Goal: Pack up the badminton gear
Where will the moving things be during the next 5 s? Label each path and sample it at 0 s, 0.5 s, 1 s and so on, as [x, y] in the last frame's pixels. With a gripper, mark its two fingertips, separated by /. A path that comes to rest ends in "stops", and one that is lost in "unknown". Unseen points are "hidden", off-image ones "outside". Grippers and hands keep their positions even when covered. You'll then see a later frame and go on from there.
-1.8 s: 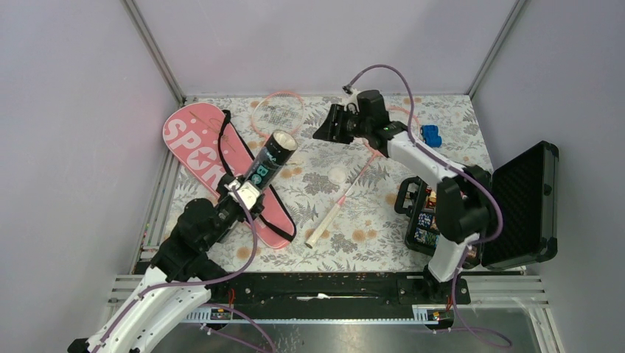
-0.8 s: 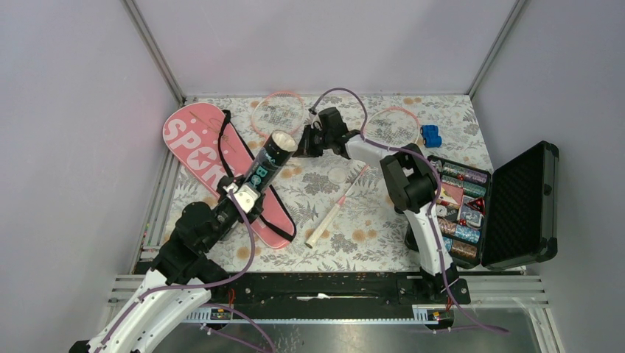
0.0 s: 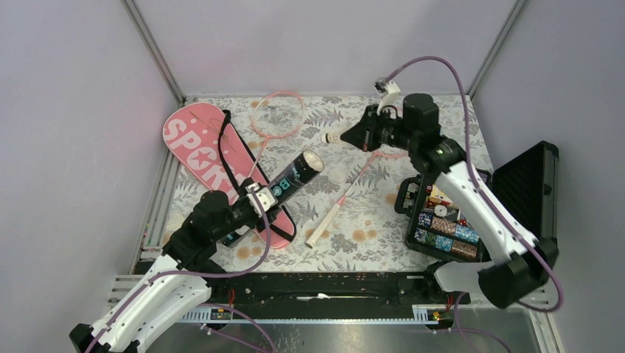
black shuttlecock tube: [270, 199] [276, 201] [281, 203] [284, 203] [286, 203] [288, 203] [289, 203] [290, 203] [290, 201] [294, 189] [299, 174]
white feather shuttlecock: [333, 137] [348, 162] [335, 172] [334, 173] [333, 174] [334, 174] [335, 175] [336, 175] [336, 171] [331, 151] hidden
robot's left gripper: [267, 188]/[280, 207] [275, 190]/[286, 210] [284, 191]/[292, 213] [288, 195]/[294, 217] [289, 196]/[295, 218] [291, 192]/[297, 215] [291, 193]/[297, 216] [292, 194]/[297, 217] [293, 193]/[298, 216] [294, 181]/[303, 203] [300, 167]/[310, 186]
robot's right gripper: [341, 136]/[341, 136] [359, 163]/[359, 163] [341, 172]/[341, 172] [330, 180]/[330, 180] [325, 182]/[325, 182] [332, 175]/[338, 169] [350, 164]/[363, 152] [339, 168]/[353, 160] [334, 171]/[347, 164] [354, 162]/[374, 149] [331, 156]/[343, 146]

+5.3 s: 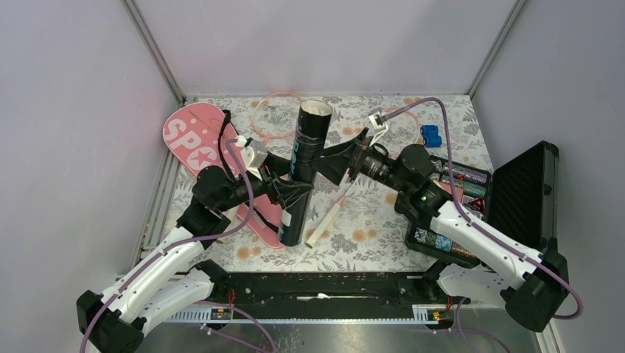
black shuttlecock tube: [304, 173] [304, 174] [304, 172] [321, 163] [342, 169] [350, 181] [355, 189] [359, 193] [357, 197] [356, 200] [359, 204]
robot's left gripper: [303, 165]/[313, 183] [304, 167]/[314, 184] [301, 167]/[311, 184] [288, 166]/[304, 188] [247, 165]/[277, 161] [193, 204]/[212, 180] [165, 214]/[180, 187] [153, 224]/[162, 197] [160, 220]/[178, 197] [165, 217]/[184, 201] [164, 218]/[184, 203]
robot's right gripper: [310, 161]/[321, 150] [296, 168]/[305, 157] [294, 167]/[301, 157] [316, 149]/[325, 142] [336, 157]/[350, 151] [337, 174]/[350, 167] [346, 179]/[359, 171] [350, 182]/[364, 173] [346, 187]/[358, 179] [346, 190]/[357, 181] [350, 196]/[360, 185]

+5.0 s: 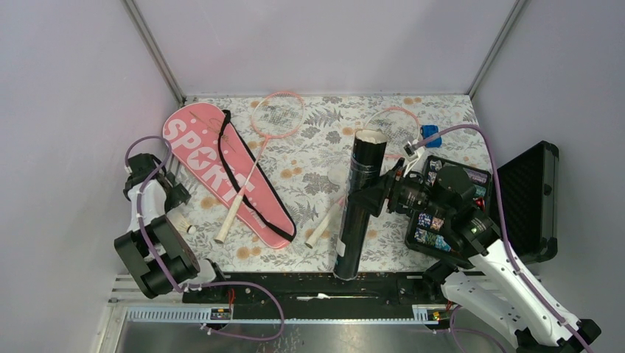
black shuttlecock tube: [358, 204] [363, 208] [370, 211] [375, 203] [374, 202] [374, 202] [371, 199] [362, 192] [353, 185] [341, 182] [331, 180]
white feather shuttlecock: [182, 224] [182, 224] [180, 203] [232, 183] [262, 203] [267, 205] [267, 197] [265, 173] [263, 149] [270, 155] [284, 164]
robot's left gripper: [164, 218]/[184, 203] [176, 212]/[177, 212] [176, 191]/[176, 191] [223, 168]/[224, 168] [259, 193]/[260, 192] [254, 200]/[263, 195] [265, 199]/[266, 198] [259, 158]/[259, 158] [255, 140]/[256, 140] [261, 148]/[261, 148] [276, 157]/[276, 157]
robot's right gripper: [349, 195]/[359, 185] [354, 200]/[364, 188] [359, 205]/[370, 192] [363, 197]/[379, 186] [361, 197]/[377, 185] [361, 196]/[377, 185] [360, 197]/[376, 185] [359, 186]/[375, 168] [338, 195]/[348, 171] [327, 193]/[336, 168] [317, 191]/[326, 165]

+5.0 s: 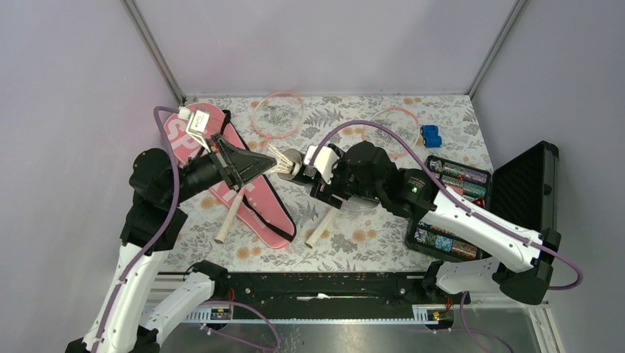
black shuttlecock tube: [331, 180] [331, 180] [336, 182] [346, 189] [347, 189] [347, 190] [356, 190] [380, 186] [402, 189] stops
white feather shuttlecock: [284, 164] [289, 166] [295, 169] [304, 176] [305, 176] [305, 177] [327, 170] [377, 158] [417, 158] [421, 157] [415, 156]
robot's left gripper: [276, 157]/[276, 157] [287, 161]/[287, 161] [303, 167]/[304, 168] [264, 152]/[272, 159] [289, 159]/[303, 165] [292, 164]/[307, 171] [268, 155]/[285, 168] [281, 152]/[303, 153] [316, 165]/[328, 164] [324, 167]/[334, 167] [324, 173]/[331, 172]
robot's right gripper: [317, 190]/[326, 165] [316, 192]/[325, 167] [320, 193]/[330, 168] [324, 198]/[334, 171] [324, 197]/[334, 171] [324, 198]/[333, 172] [339, 200]/[353, 176] [361, 191]/[381, 172] [383, 195]/[403, 177] [388, 194]/[409, 176] [383, 192]/[404, 175]

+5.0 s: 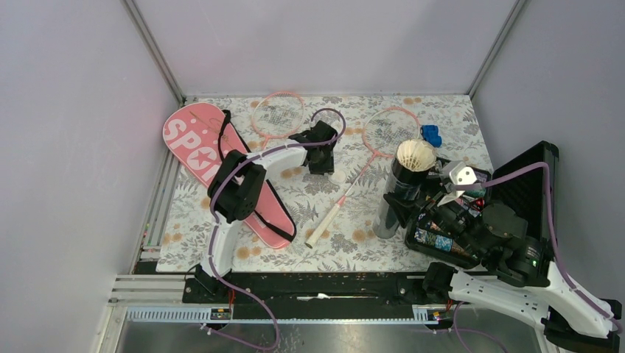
black shuttlecock tube: [402, 188] [391, 190] [379, 190] [364, 186] [359, 190] [350, 189] [348, 187] [348, 186] [346, 190] stops
white feather shuttlecock: [416, 156] [402, 153] [372, 157] [333, 167] [323, 176] [315, 174] [312, 171] [311, 170] [308, 176] [307, 180] [307, 181]
translucent round tube lid: [337, 176] [324, 176] [311, 158] [295, 151] [292, 165] [304, 171] [306, 169] [306, 169] [304, 175] [298, 177] [300, 180]
robot's left gripper: [323, 173]/[331, 172] [321, 176]/[322, 176] [302, 156]/[303, 156] [286, 148]/[287, 148] [284, 159]/[284, 159] [300, 170]/[301, 170] [300, 164]/[301, 164] [299, 165]/[299, 165] [294, 168]/[300, 169] stops
robot's right gripper: [384, 192]/[404, 175] [374, 192]/[394, 176] [363, 194]/[383, 176] [354, 190]/[369, 167] [352, 191]/[363, 167] [344, 190]/[354, 166] [343, 188]/[354, 164] [344, 189]/[355, 166] [340, 194]/[350, 170] stops

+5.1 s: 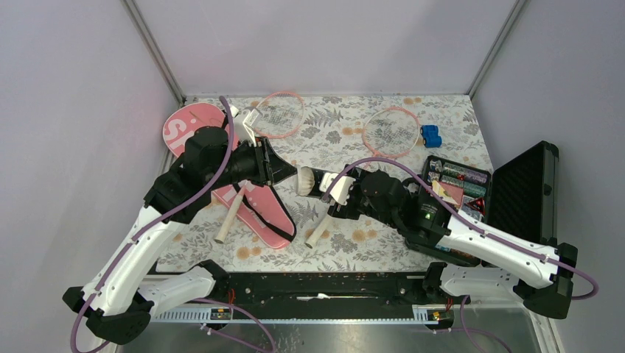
white feather shuttlecock: [307, 181] [307, 182] [309, 184] [310, 185] [308, 188] [307, 188] [308, 192] [309, 192] [302, 196] [299, 194] [302, 188]
translucent round tube lid: [301, 180] [303, 181] [307, 183] [308, 184] [305, 188] [304, 188] [306, 192] [307, 192] [299, 196] [295, 193] [298, 187]
robot's left gripper: [291, 167]/[296, 168] [292, 169]/[299, 170] [296, 172]/[304, 173] [294, 175]/[304, 176] [288, 178]/[301, 178] [289, 185]/[305, 186] [292, 185]/[308, 186] [293, 183]/[310, 185] [283, 184]/[301, 184] [278, 189]/[296, 190] [288, 187]/[304, 187]
robot's right gripper: [338, 198]/[347, 174] [337, 200]/[346, 176] [338, 201]/[346, 177] [341, 203]/[349, 179] [339, 205]/[346, 181] [334, 206]/[341, 182] [337, 207]/[343, 183] [337, 208]/[343, 184] [333, 213]/[338, 190] [329, 214]/[334, 191] [326, 206]/[332, 182]

